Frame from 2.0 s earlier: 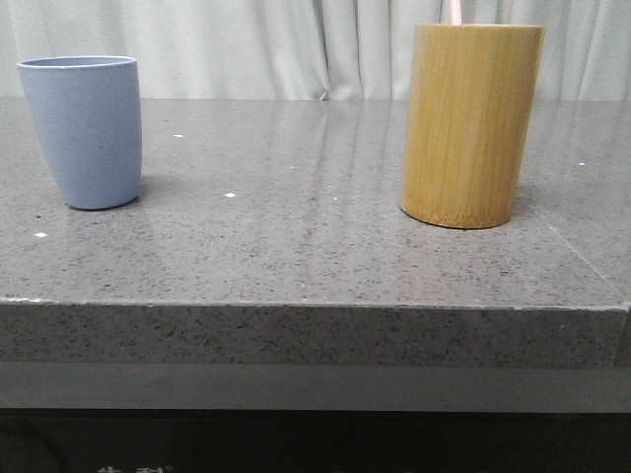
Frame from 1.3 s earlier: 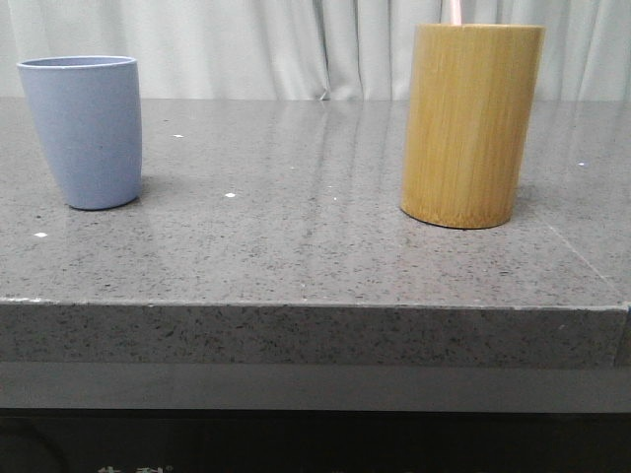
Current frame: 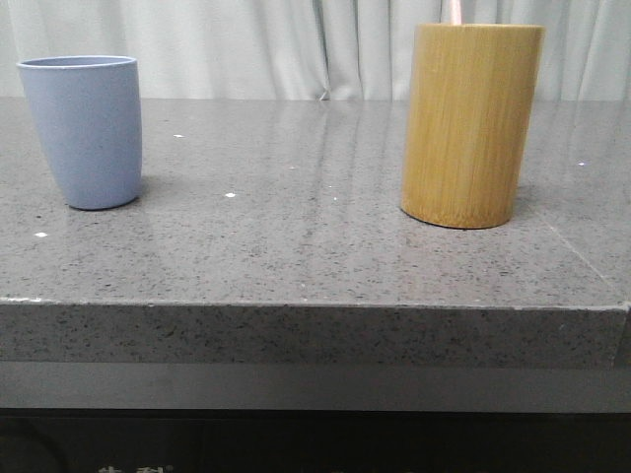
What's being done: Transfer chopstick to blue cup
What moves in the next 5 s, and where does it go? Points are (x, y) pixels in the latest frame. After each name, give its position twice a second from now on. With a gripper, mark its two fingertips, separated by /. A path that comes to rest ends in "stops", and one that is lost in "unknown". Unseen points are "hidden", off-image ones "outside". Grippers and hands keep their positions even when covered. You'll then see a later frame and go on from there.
blue cup: (87, 132) (87, 132) (87, 132) (87, 132) (87, 132) (84, 131) (99, 108) (188, 93) (305, 131) (317, 143) (317, 143)
black gripper: outside outside outside outside (56, 7)/(160, 21) (99, 106)/(170, 119) (130, 105)/(167, 114) (212, 88)/(245, 95) (324, 124)/(363, 132) (317, 128)/(379, 135) outside

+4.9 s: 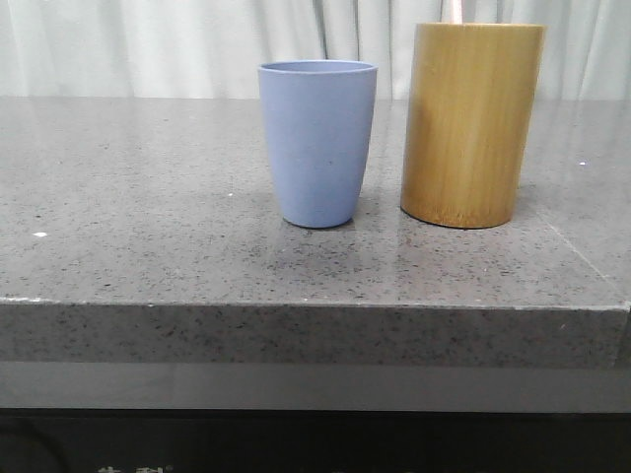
pink chopstick: (462, 79) (462, 79) (462, 79) (462, 79) (462, 79) (468, 73) (493, 21) (354, 13) (306, 46) (300, 65) (298, 75)

